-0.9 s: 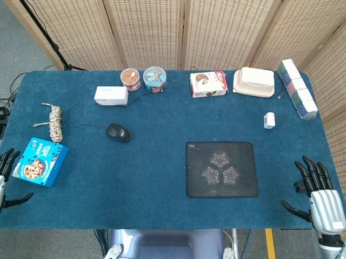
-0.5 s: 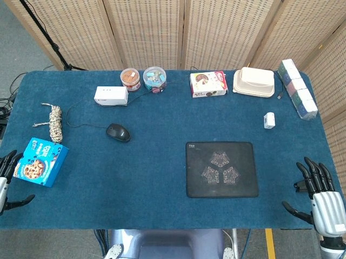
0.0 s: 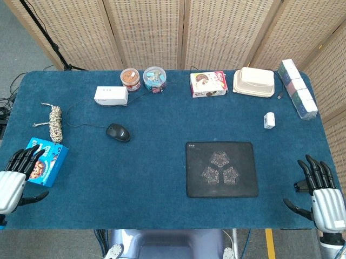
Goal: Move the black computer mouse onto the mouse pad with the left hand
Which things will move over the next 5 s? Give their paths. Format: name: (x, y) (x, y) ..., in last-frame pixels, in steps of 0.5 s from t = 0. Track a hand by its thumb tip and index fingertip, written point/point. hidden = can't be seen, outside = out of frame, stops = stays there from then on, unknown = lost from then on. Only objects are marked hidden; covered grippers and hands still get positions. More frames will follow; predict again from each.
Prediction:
black computer mouse: (118, 132) (118, 132) (118, 132) (118, 133) (119, 133) (138, 140) (178, 159) (202, 169) (215, 168) (220, 167) (220, 167)
left robot hand: (49, 192)/(44, 150) (90, 161)/(101, 124) (110, 142)/(124, 110) (112, 143)/(123, 119) (114, 143)/(123, 124) (132, 147)/(144, 129) (173, 165)/(189, 149) (202, 176)/(217, 162) (218, 177)/(237, 160) (223, 173)/(247, 153) (197, 152)/(220, 131)
right robot hand: (284, 199)/(298, 160) (289, 195)/(305, 156) (299, 190)/(317, 150) (302, 189)/(320, 149) (304, 188)/(322, 148) (305, 187)/(325, 148) (309, 186)/(332, 148) (311, 185)/(337, 148) (316, 185)/(342, 149) (317, 185)/(345, 149) (313, 186)/(340, 148)

